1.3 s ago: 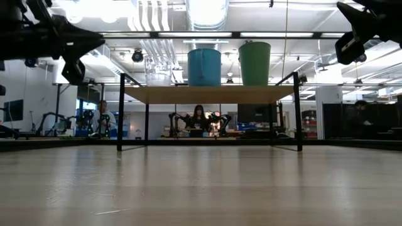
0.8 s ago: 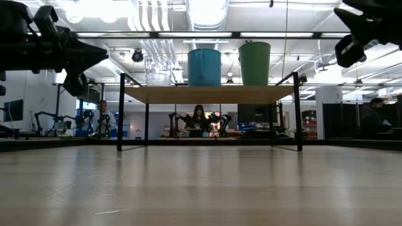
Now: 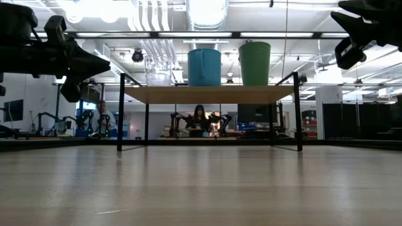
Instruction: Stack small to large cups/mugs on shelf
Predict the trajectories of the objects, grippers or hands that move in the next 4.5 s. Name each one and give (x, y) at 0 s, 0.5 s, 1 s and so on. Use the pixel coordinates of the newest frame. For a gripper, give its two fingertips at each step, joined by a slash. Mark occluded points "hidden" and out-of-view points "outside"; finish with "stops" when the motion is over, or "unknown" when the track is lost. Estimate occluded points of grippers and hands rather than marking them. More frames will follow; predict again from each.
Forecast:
robot's right gripper: (338, 5)/(333, 13) (336, 25)/(331, 31) (338, 49)/(332, 54) (337, 57)/(332, 61) stops

